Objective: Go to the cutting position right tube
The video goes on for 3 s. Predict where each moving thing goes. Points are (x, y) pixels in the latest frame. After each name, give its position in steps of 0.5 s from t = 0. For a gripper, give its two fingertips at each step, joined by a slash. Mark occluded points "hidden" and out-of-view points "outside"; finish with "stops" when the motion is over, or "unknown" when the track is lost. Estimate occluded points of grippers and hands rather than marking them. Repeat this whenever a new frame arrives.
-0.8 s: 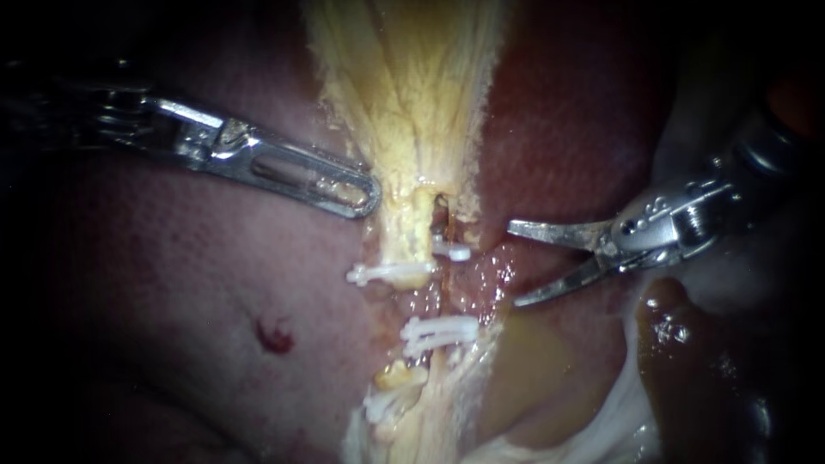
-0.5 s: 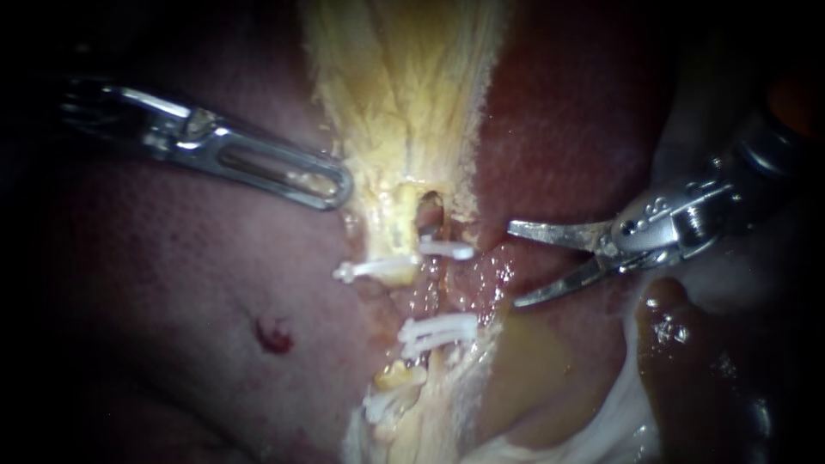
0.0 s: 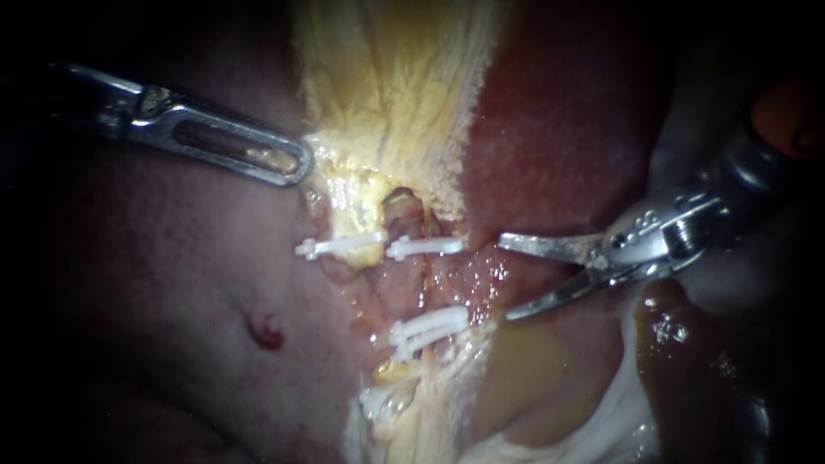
right gripper: (499, 240)/(505, 317) (464, 250)/(460, 316) (424, 258)/(419, 318) (385, 267)/(393, 328) (367, 278)/(382, 339) (359, 287)/(377, 349) (355, 293)/(374, 354)

